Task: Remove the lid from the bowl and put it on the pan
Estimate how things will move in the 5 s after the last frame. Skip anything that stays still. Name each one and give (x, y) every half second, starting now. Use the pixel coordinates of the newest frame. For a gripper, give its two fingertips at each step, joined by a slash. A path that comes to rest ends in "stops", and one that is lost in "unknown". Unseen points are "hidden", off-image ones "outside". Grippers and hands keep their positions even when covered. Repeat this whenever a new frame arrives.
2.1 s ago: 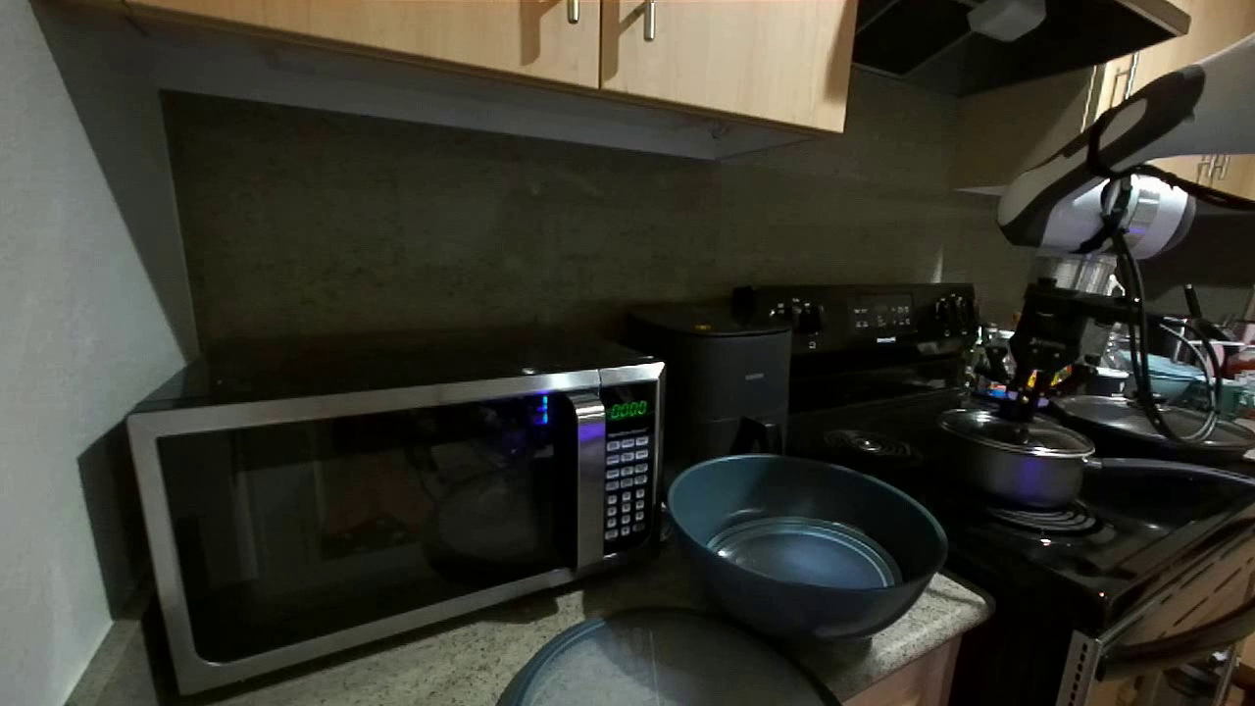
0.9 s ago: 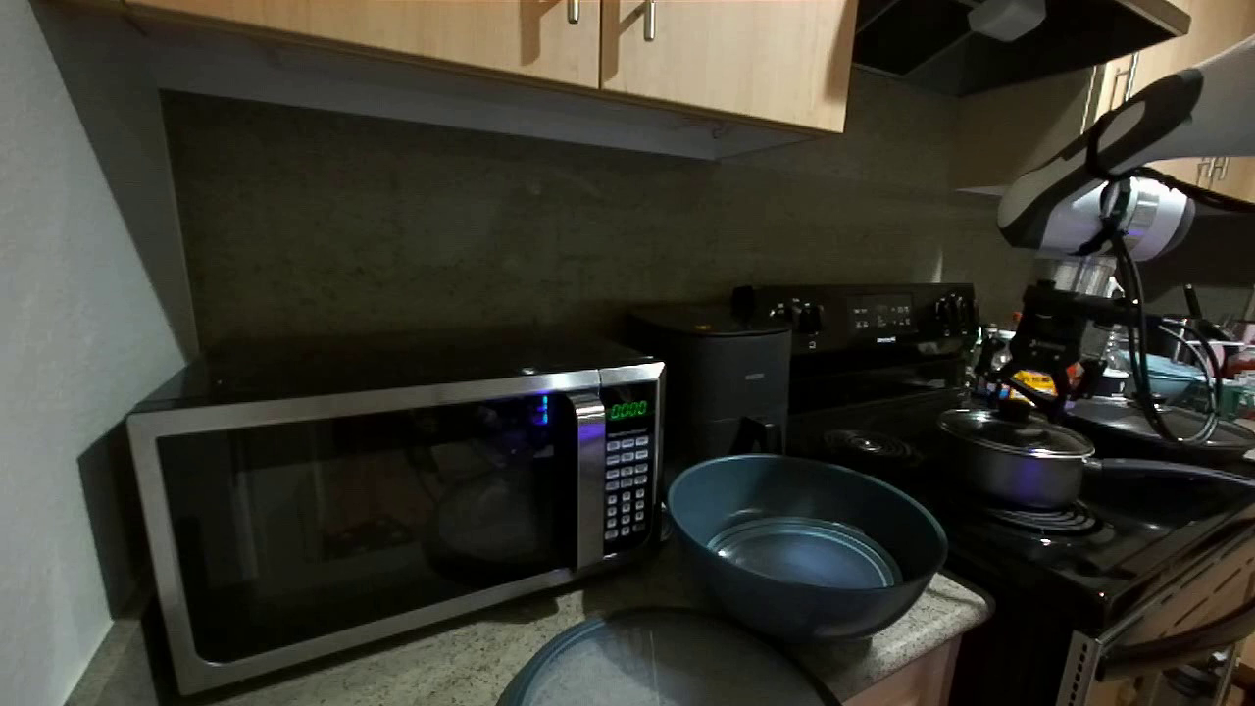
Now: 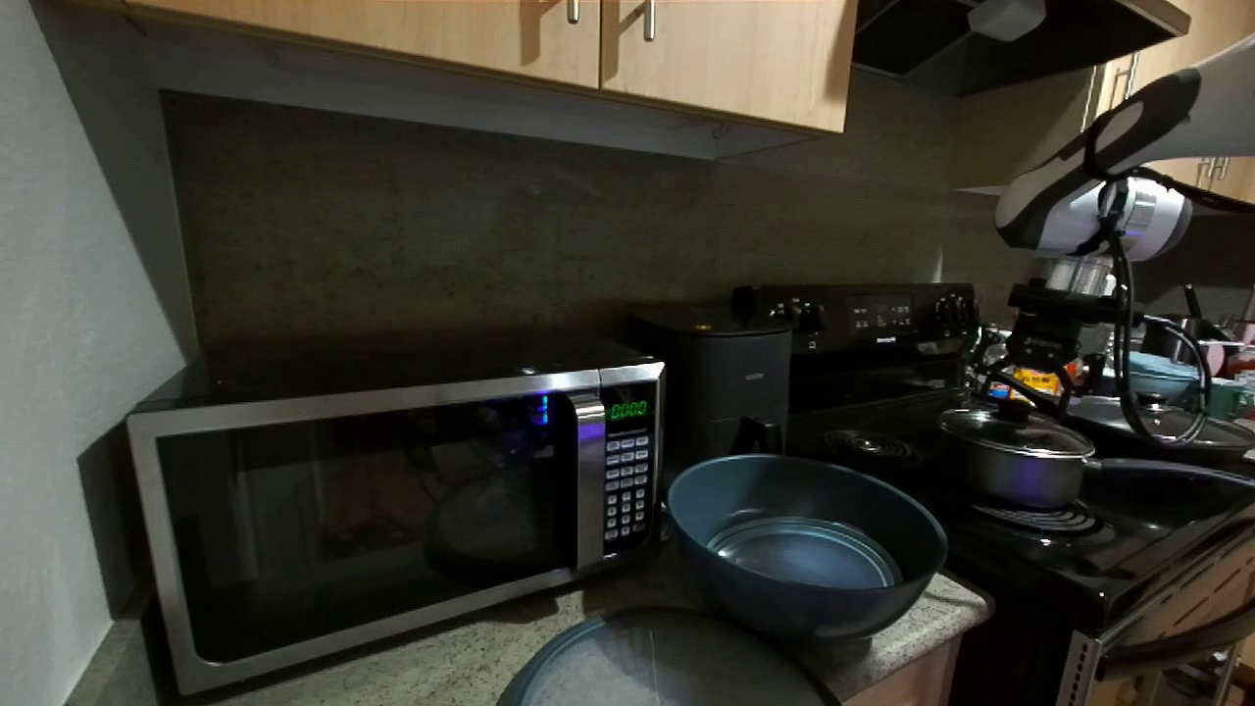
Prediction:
glass lid with black knob: (1016, 429) (1016, 429) (1016, 429) (1018, 430) (1020, 431) (1023, 431) (1022, 425) (1017, 415) (984, 404) (962, 400) (960, 398)
metal saucepan with black handle: (1031, 463) (1031, 463) (1031, 463) (1034, 464) (1036, 464) (1038, 465) (1038, 458) (1031, 449) (1014, 444) (1000, 442) (995, 440)
gripper: (1055, 418)/(985, 401) (1047, 411)/(980, 392) (1045, 411)/(979, 393) (1051, 417)/(983, 399) (1068, 423)/(998, 406) (1059, 427)/(1004, 413) (1040, 417)/(1006, 408) (1030, 408)/(998, 400) (1008, 400)/(979, 392) (978, 396)/(954, 385) (983, 397)/(959, 387)

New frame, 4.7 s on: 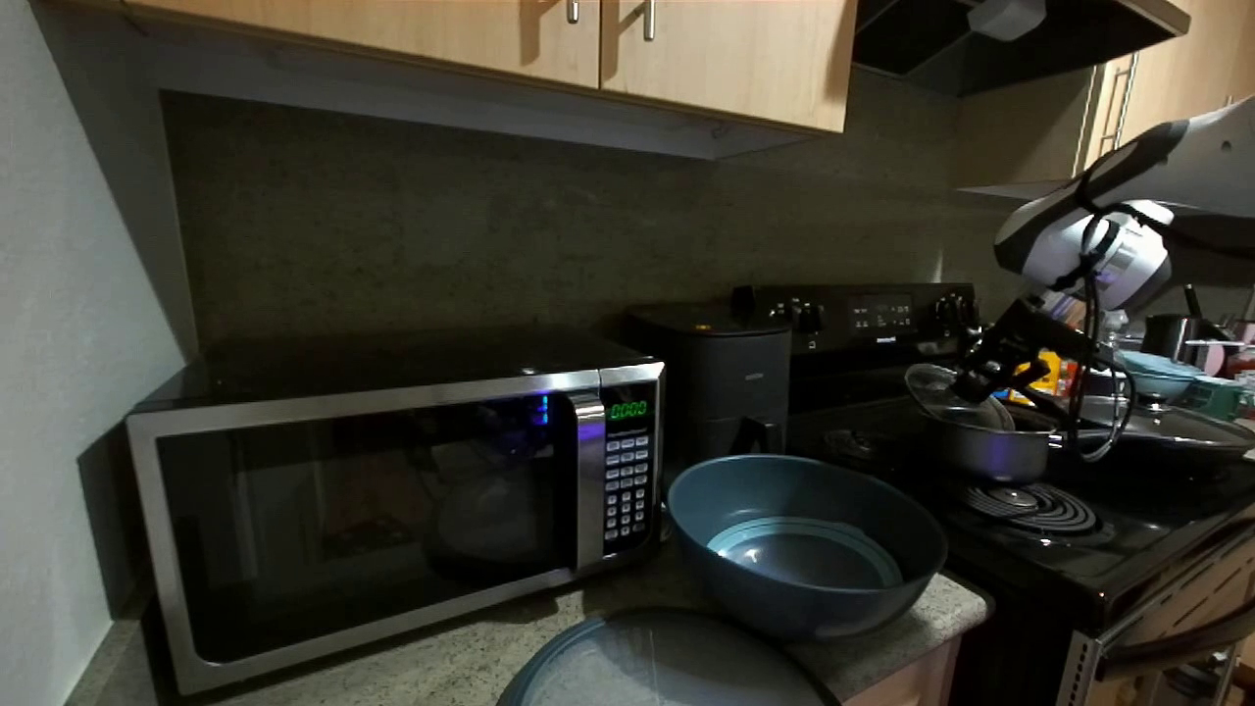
glass lid with black knob: (959, 400) (961, 396) (954, 393) (912, 368) (881, 362) (865, 368) (865, 378) (825, 436) (790, 451) (777, 555) (784, 557)
gripper: (979, 397)/(955, 386) (982, 394)/(957, 385) (974, 389)/(950, 380) (929, 366)/(909, 357) (911, 353)/(895, 344) (878, 353)/(863, 344) (882, 365)/(869, 359) (844, 417)/(831, 414) (810, 431)/(799, 434) (778, 532)/(776, 546) (797, 521)/(797, 545)

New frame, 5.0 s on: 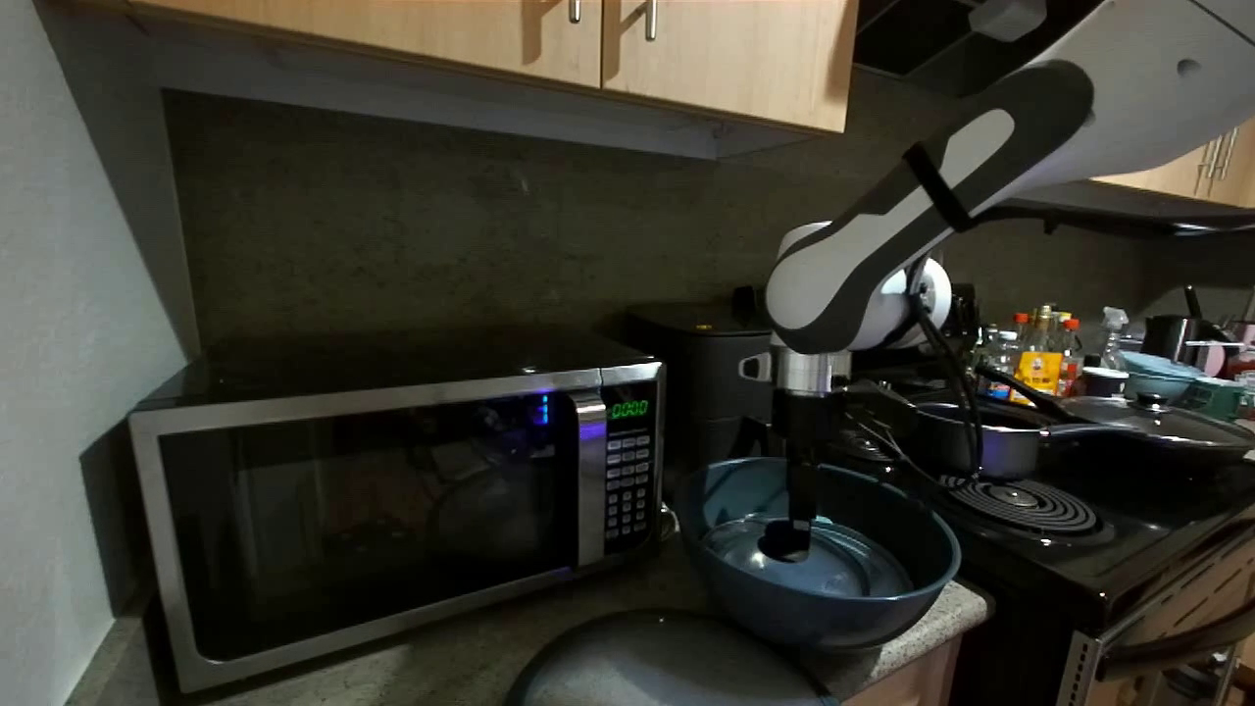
gripper: (797, 521)/(797, 545) (825, 507)/(825, 533) (797, 512)/(801, 542) (796, 518)/(800, 549) (809, 531)/(814, 559) (783, 528)/(785, 550) (739, 529)/(743, 561) (740, 527)/(746, 560) (758, 499)/(762, 529) (771, 519)/(777, 550) (776, 531)/(780, 556)

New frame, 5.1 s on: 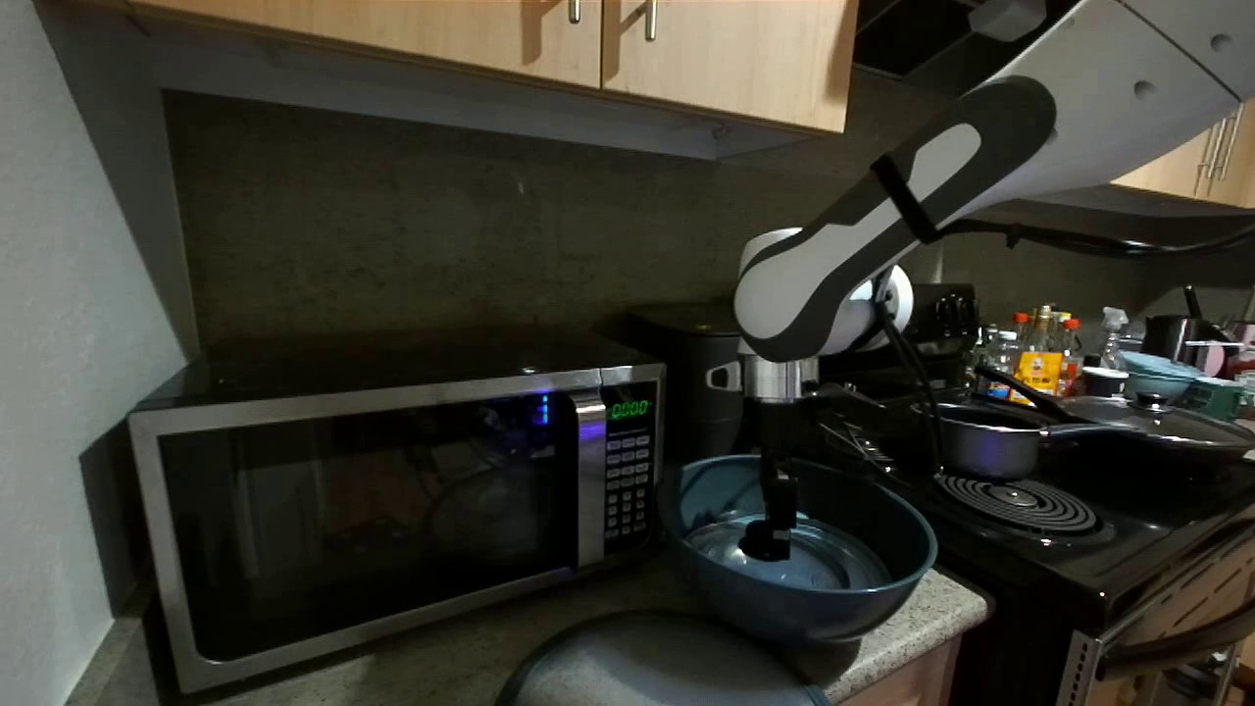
glass lid with black knob: (767, 557) (763, 557) (762, 558) (756, 552) (749, 512) (754, 470) (776, 437) (803, 427) (878, 390) (965, 346) (1028, 313)
gripper: (775, 532)/(779, 554) (773, 534)/(778, 559) (771, 536)/(774, 553) (768, 528)/(771, 545) (759, 439)/(759, 455) (759, 460)/(758, 476) (806, 404)/(795, 419) (826, 402)/(811, 416) (911, 346)/(890, 352) (1025, 313)/(999, 314) (1049, 309)/(1020, 304)

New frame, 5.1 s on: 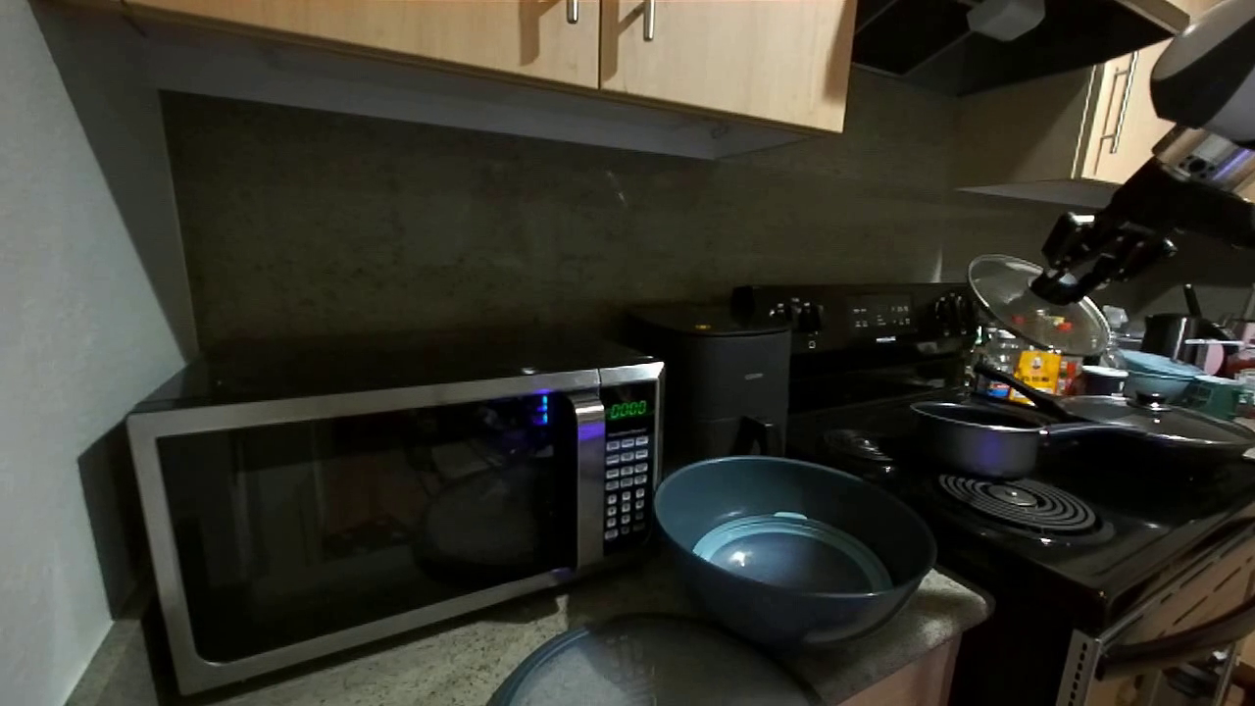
glass lid with black knob: (1041, 306) (1053, 308) (1025, 337) (991, 354) (987, 378) (988, 393) (976, 383) (984, 376) (1007, 375) (1030, 375) (1010, 378)
gripper: (1067, 299)/(1037, 291) (1079, 302)/(1049, 290) (1065, 330)/(1034, 317) (999, 353)/(971, 340) (1006, 372)/(977, 359) (1011, 389)/(983, 375) (1000, 378)/(972, 364) (974, 382)/(948, 368) (978, 393)/(949, 383) (1055, 380)/(1018, 374) (1034, 360)/(1000, 352)

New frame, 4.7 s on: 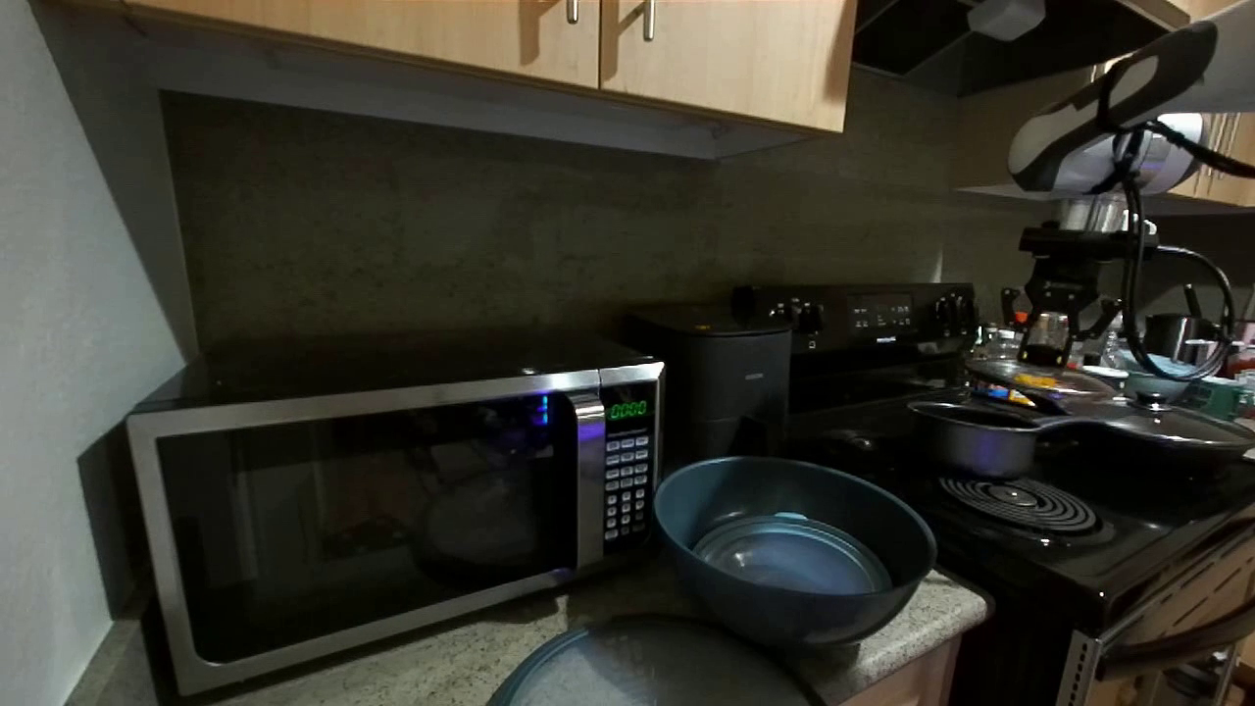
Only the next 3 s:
glass lid with black knob: (1037, 375) (996, 379) (981, 389) (972, 400) (969, 406) (979, 412) (979, 412)
gripper: (1060, 365)/(1024, 359) (1015, 368)/(984, 360) (986, 381)/(957, 371) (983, 394)/(954, 384) (984, 391)/(949, 379) (999, 382)/(942, 365) (1001, 381)/(944, 363)

